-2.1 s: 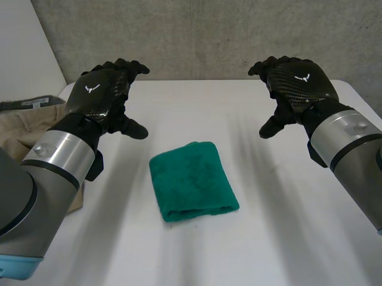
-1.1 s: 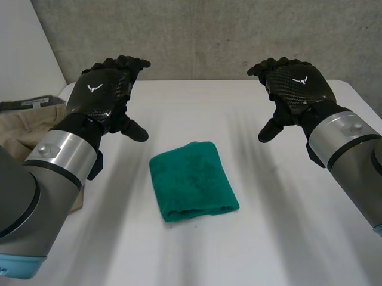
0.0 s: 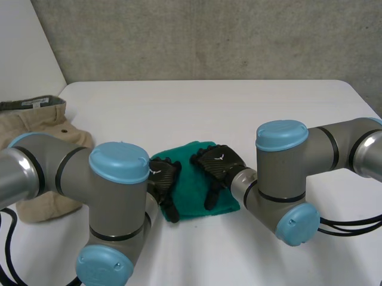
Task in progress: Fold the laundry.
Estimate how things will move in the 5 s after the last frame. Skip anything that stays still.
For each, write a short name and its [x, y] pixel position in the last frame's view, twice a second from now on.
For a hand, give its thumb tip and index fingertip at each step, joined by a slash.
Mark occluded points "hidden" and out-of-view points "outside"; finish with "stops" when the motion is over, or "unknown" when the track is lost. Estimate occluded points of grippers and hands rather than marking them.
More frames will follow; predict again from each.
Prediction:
green folded towel: [192, 182] [193, 181] [193, 181] [192, 181] [196, 178] [220, 160] [344, 127] [352, 129] stops
khaki shorts: [42, 156] [42, 156] [42, 156] [42, 156] [42, 156] [42, 156] [42, 156] [42, 156] [42, 156] [42, 156] [65, 150]
left black-gloved robot hand: [174, 220]/[178, 166] [172, 208]/[179, 152] [177, 168]/[200, 101] [179, 169]/[203, 102] [181, 170]/[205, 103] [180, 168]/[204, 102] [180, 174]/[201, 112] [180, 174]/[199, 113] [172, 165]/[190, 102] [125, 131]/[131, 69] [125, 132]/[129, 87]
right black-gloved robot hand: [208, 207]/[193, 160] [215, 206]/[200, 159] [237, 220]/[229, 169] [224, 215]/[219, 171] [220, 199]/[216, 165] [254, 145]/[244, 127] [378, 138]/[379, 119] outside outside [312, 92]/[300, 35] [287, 131]/[271, 75]

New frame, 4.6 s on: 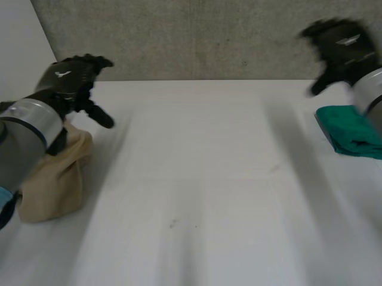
khaki shorts: [42, 156] [69, 149] [98, 145] [132, 156] [167, 167] [188, 174] [188, 171] [187, 168] [186, 169] [182, 132] [183, 109]
left black-gloved robot hand: [111, 125]/[112, 64] [128, 134]/[132, 92] [141, 148]/[147, 120] [135, 190]/[144, 157] [129, 231]/[140, 193] [124, 251]/[137, 211] [122, 232]/[135, 196] [121, 212]/[133, 180] [117, 232]/[130, 198] [94, 150]/[105, 120] [82, 82]/[90, 57]
right black-gloved robot hand: [312, 92]/[300, 35] [282, 139]/[265, 83] [257, 181]/[235, 128] [261, 201]/[237, 155] [265, 220]/[238, 181] [267, 230]/[240, 196] [266, 220]/[240, 189] [265, 211]/[241, 181] [267, 198]/[244, 176] [285, 131]/[264, 109] [296, 75]/[277, 53]

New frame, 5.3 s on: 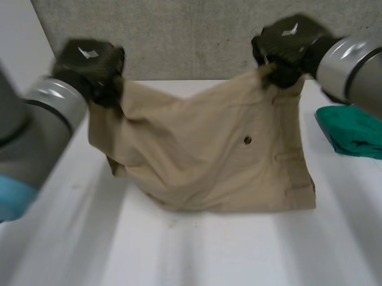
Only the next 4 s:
khaki shorts: [206, 146] [202, 79] [189, 134] [195, 186] [205, 197] [213, 178] [214, 165] stops
left black-gloved robot hand: [112, 101]/[119, 80] outside [119, 156]/[129, 138] [100, 262]/[120, 230] [116, 239]/[135, 212] [150, 160]/[162, 139] [168, 125]/[175, 94] [158, 138]/[166, 83] [152, 174]/[162, 117]
right black-gloved robot hand: [278, 82]/[261, 64] outside [268, 158]/[250, 136] [293, 244]/[257, 218] [301, 253]/[262, 224] [284, 185]/[260, 161] [276, 140]/[264, 108] [290, 162]/[276, 115] [286, 207]/[275, 166]

